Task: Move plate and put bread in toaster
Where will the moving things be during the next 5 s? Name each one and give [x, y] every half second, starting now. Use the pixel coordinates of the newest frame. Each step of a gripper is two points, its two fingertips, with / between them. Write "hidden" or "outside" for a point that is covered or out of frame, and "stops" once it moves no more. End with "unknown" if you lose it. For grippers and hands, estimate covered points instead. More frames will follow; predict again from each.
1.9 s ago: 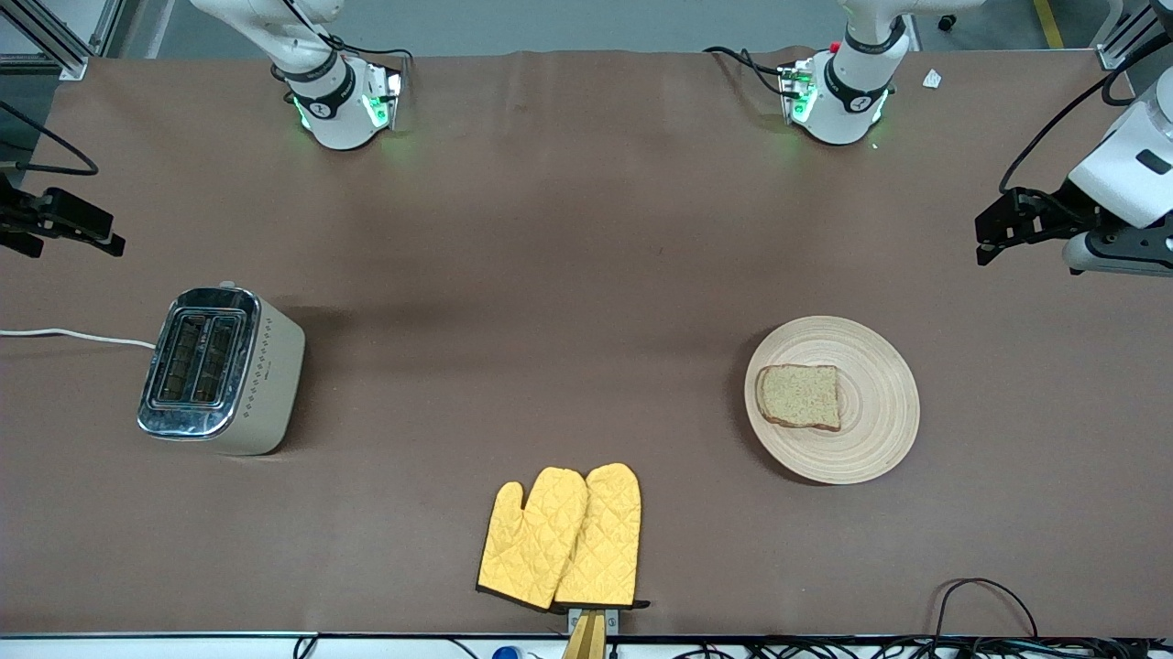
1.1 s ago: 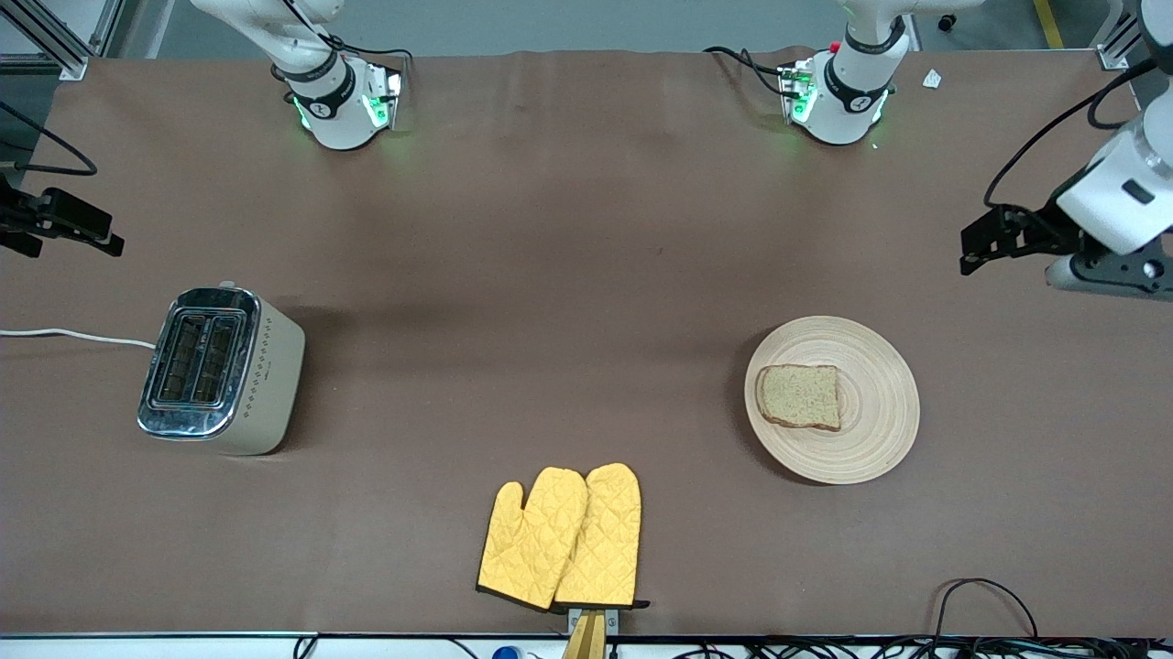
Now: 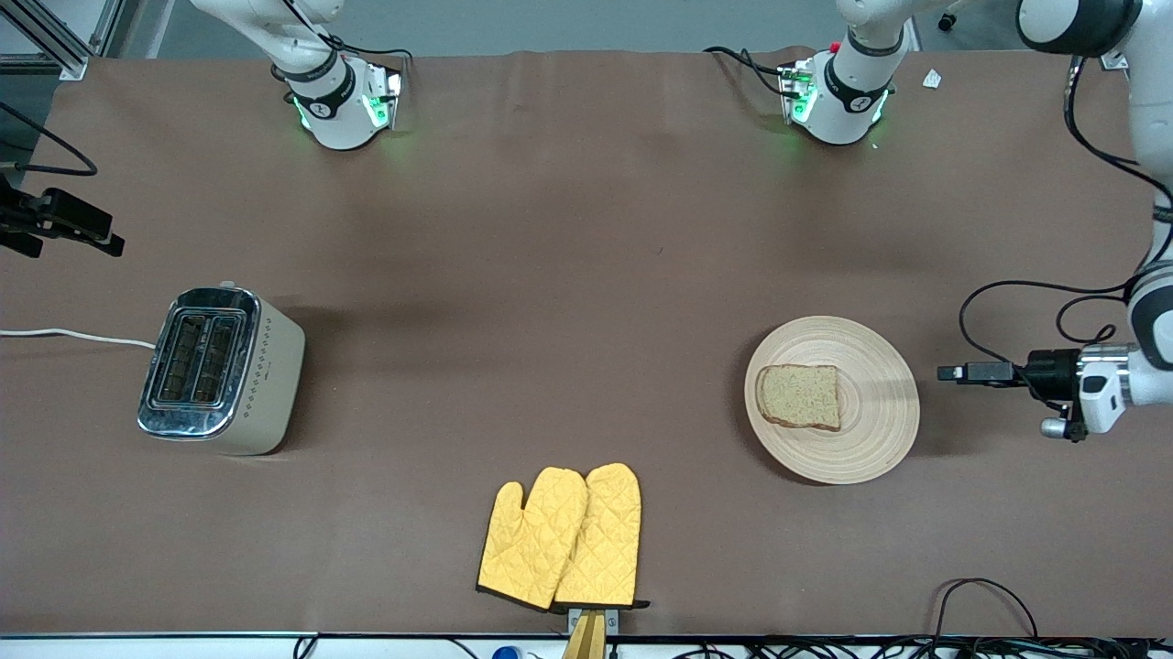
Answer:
round wooden plate: [832, 399] [832, 399] [832, 399] [830, 397] [782, 397] [682, 405] [588, 410] [517, 400] [481, 394] stops
slice of bread: [799, 395] [799, 395] [799, 395] [797, 392] [749, 392] [651, 400] [558, 405] [487, 397] [452, 391] stops
robot's left gripper: [938, 374]/[955, 379] [909, 385]/[922, 390] [894, 391]/[900, 396] [891, 394]/[892, 396] [848, 400]/[850, 402] [769, 404]/[771, 405] [655, 407]/[657, 409] [569, 390]/[572, 391] [543, 379]/[546, 380] [536, 383]/[551, 386] [584, 425]/[611, 431]
robot's right gripper: [43, 251]/[119, 249] [43, 251]/[119, 249] [43, 251]/[119, 249] [43, 251]/[119, 250] [43, 251]/[119, 250] [43, 251]/[119, 250] [38, 250]/[113, 250] [44, 258]/[118, 258] [101, 290]/[170, 289] [168, 318]/[232, 320] [265, 362]/[322, 367]

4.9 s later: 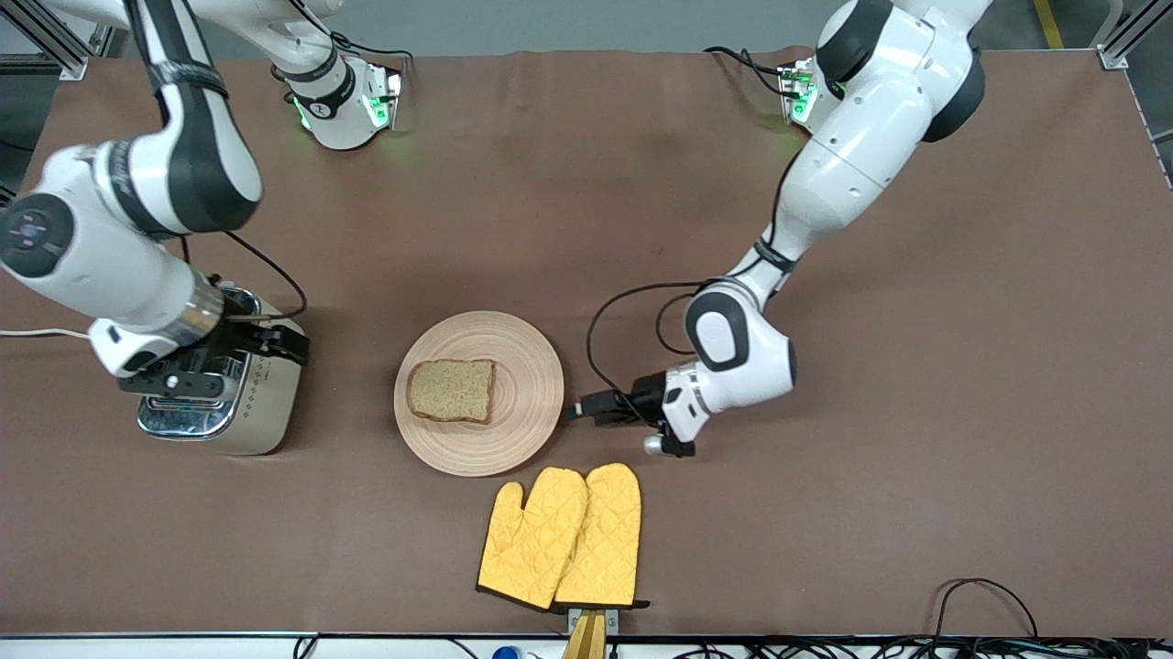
slice of bread: [451, 390] [451, 390] [451, 390] [451, 390] [451, 390] [452, 391] [453, 392] [450, 390] [393, 375] [306, 348] hidden
robot's left gripper: [567, 416]/[594, 421] [642, 439]/[672, 449] [729, 434]/[766, 450] [815, 405]/[866, 428] [890, 348]/[955, 368] [928, 311]/[1000, 327] [935, 291]/[1011, 307] [954, 284]/[1035, 297] [976, 269]/[1058, 278] [996, 270]/[1077, 277] [990, 277]/[1070, 283]
robot's right gripper: [245, 356]/[303, 360] [341, 361]/[393, 371] [379, 372]/[427, 380] [395, 374]/[430, 380] [401, 375]/[427, 379] [405, 376]/[426, 380] [418, 377]/[419, 378] [415, 375]/[416, 376] [360, 359]/[362, 359] [262, 321]/[263, 321] [184, 312]/[186, 313]

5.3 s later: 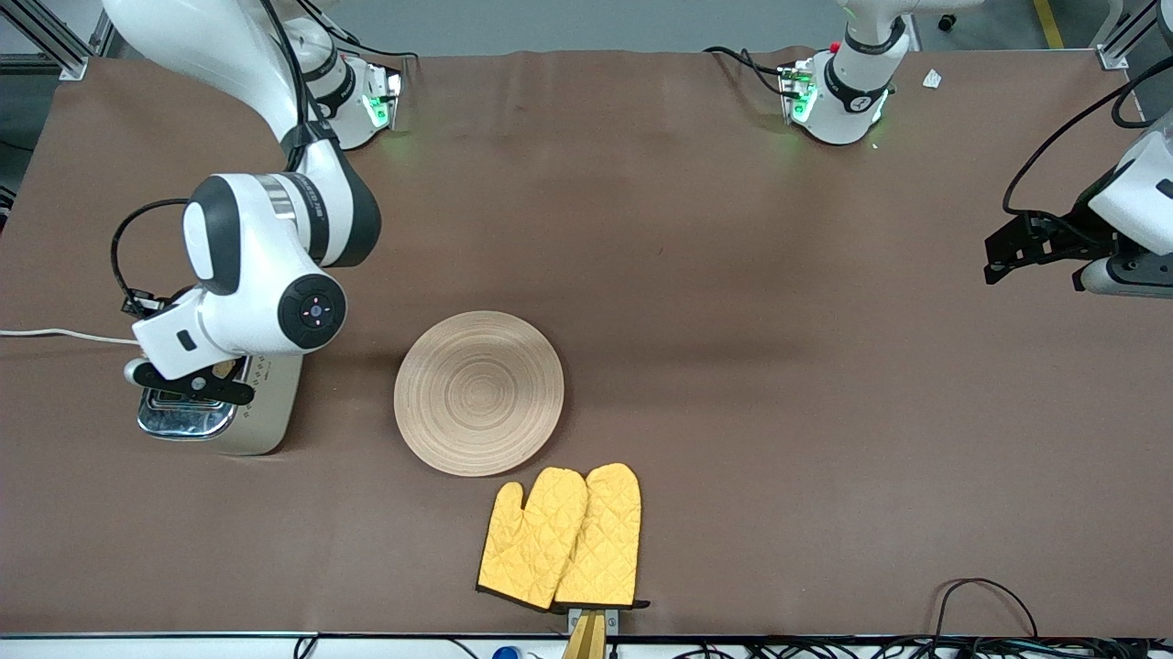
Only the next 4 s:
robot's right gripper: [154, 317]/[156, 317] [148, 331]/[150, 331] [148, 339]/[149, 339] [164, 342]/[165, 342] [182, 343]/[183, 344] [194, 341]/[206, 344] [186, 313]/[247, 333] [176, 253]/[249, 283] [86, 242]/[167, 269]

